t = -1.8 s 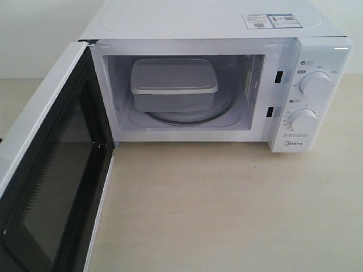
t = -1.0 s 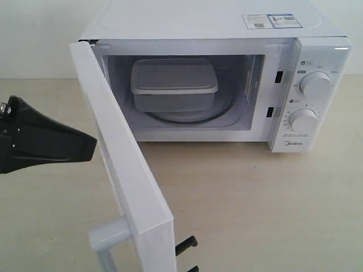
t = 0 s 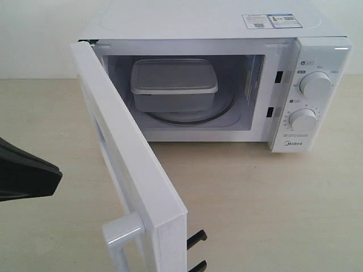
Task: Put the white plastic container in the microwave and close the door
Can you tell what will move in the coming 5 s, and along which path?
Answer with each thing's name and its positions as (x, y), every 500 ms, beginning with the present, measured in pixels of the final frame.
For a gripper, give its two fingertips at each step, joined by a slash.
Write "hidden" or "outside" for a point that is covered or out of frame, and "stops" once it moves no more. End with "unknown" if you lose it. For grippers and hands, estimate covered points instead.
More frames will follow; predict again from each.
white microwave door: (132, 177) (132, 177) (134, 176) (150, 168) (181, 136) (189, 109) (189, 104) stops
robot's left gripper: (59, 179)/(61, 181) (62, 155)/(63, 157) (75, 164)/(76, 166) (130, 153)/(132, 154) (169, 94)/(170, 94) (189, 68)/(191, 69) (144, 30)/(146, 30) outside outside stops
robot's right gripper: outside outside outside outside outside outside outside (332, 5)/(332, 5) (318, 25)/(319, 26) outside outside

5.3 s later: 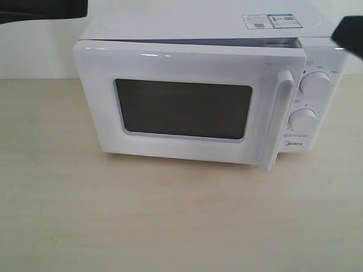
robot's right gripper: (335, 30)/(336, 30) (245, 88)/(245, 88) (204, 100)/(205, 100) (248, 66)/(248, 66) (233, 62)/(234, 63) (237, 59)/(238, 59) (231, 36)/(232, 36) (245, 81)/(246, 81) (255, 67)/(256, 67) outside outside

